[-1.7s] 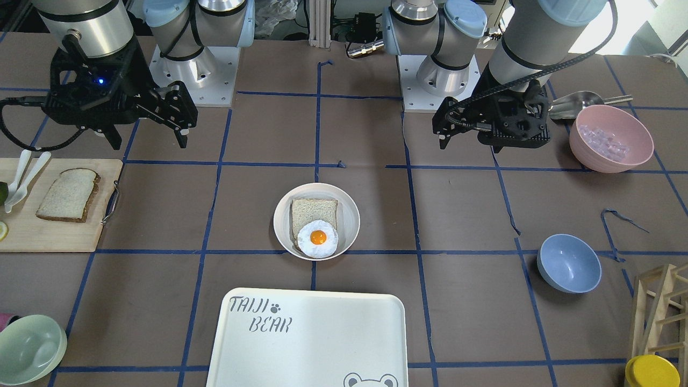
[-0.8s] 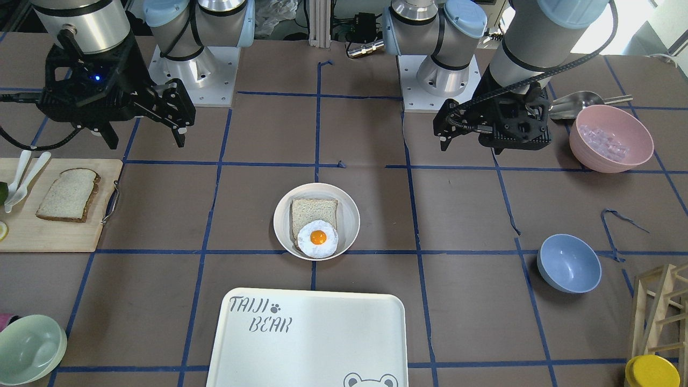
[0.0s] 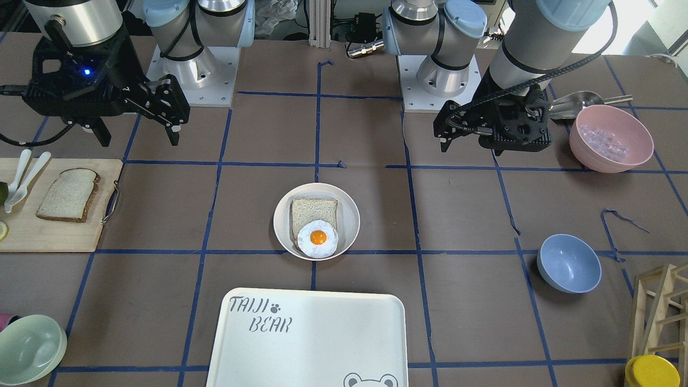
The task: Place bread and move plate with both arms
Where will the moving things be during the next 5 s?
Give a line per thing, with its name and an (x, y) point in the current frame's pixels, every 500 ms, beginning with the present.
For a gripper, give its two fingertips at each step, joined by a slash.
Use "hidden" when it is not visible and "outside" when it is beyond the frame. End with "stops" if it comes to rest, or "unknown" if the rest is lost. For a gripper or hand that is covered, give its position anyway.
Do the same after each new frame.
robot's right gripper: (175, 142)/(112, 143) (178, 142)/(117, 143) (184, 148)/(125, 147) (151, 160)/(97, 152) (101, 183)/(55, 173) (90, 200)/(47, 195) (91, 201)/(52, 197) (95, 201)/(59, 197) (87, 198)/(64, 195) (82, 198)/(68, 196) (83, 198)/(72, 196)

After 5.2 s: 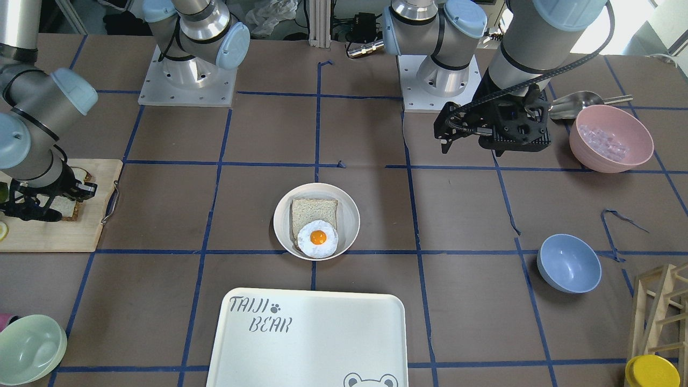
plain bread slice: (66, 196) (65, 196) (101, 201) (162, 209) (223, 218) (287, 217) (308, 217) (309, 218) (311, 220) (317, 221) (317, 220)
robot's left gripper: (494, 153)/(445, 150) (494, 153)/(446, 150) (495, 153)/(446, 150) (496, 153)/(447, 150) (496, 154)/(447, 151) (497, 153)/(449, 151) (498, 154)/(449, 152) (497, 155)/(448, 152) (498, 159)/(449, 157) (499, 162)/(450, 160) (494, 167)/(447, 166)
robot's right gripper: (82, 198)/(74, 196) (80, 197)/(78, 197) (75, 195)/(73, 195) (83, 193)/(81, 193) (216, 199)/(215, 198) (314, 198)/(312, 198) (326, 197)/(325, 197) (325, 199)/(323, 199) (325, 202)/(323, 202) (333, 205)/(315, 204) (334, 219)/(290, 217)

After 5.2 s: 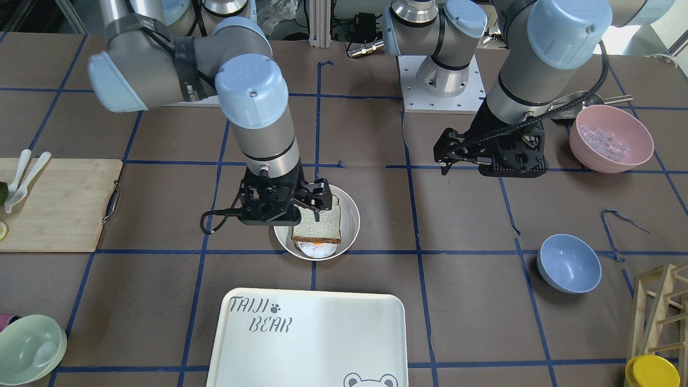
plain bread slice: (317, 219) (317, 219) (317, 218) (317, 217) (317, 217) (317, 217) (314, 222) (310, 228) (308, 262) (308, 306) (307, 332)
round white plate: (316, 221) (316, 221) (316, 221) (316, 221) (316, 221) (316, 221) (314, 226) (311, 233) (310, 268) (310, 313) (308, 338)
square bread slice: (314, 219) (314, 219) (314, 219) (314, 219) (314, 219) (314, 219) (312, 224) (308, 231) (307, 266) (306, 310) (304, 336)
fried egg: (318, 239) (318, 239) (318, 239) (318, 239) (318, 239) (318, 239) (316, 244) (314, 253) (313, 291) (313, 339) (313, 363)
robot's left gripper: (491, 173)/(444, 171) (454, 207)/(412, 207) (406, 223)/(368, 222) (381, 229)/(351, 227) (374, 227)/(349, 225) (369, 225)/(351, 224) (353, 224)/(352, 224) (355, 230)/(354, 230) (366, 243)/(365, 243) (368, 297)/(366, 296) (361, 347)/(359, 347)
robot's right gripper: (316, 216)/(271, 216) (235, 172)/(183, 178) (233, 137)/(180, 147) (199, 135)/(140, 138) stops

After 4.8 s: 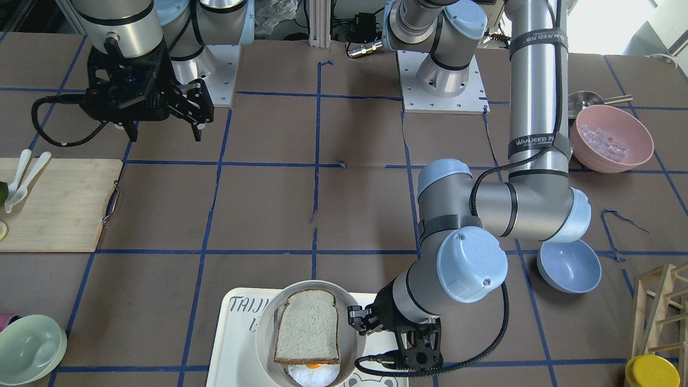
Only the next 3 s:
plain bread slice: (307, 328) (306, 336) (305, 344) (303, 352) stops
round white plate: (310, 335) (307, 341) (305, 347) (302, 353) stops
square bread slice: (305, 332) (303, 339) (300, 346) (298, 353) stops
robot's left gripper: (364, 327)/(363, 327) (358, 354)/(356, 354) (361, 351)/(349, 351) (402, 324)/(358, 326) (461, 269)/(412, 271) (506, 198)/(455, 197) (504, 170)/(454, 168)

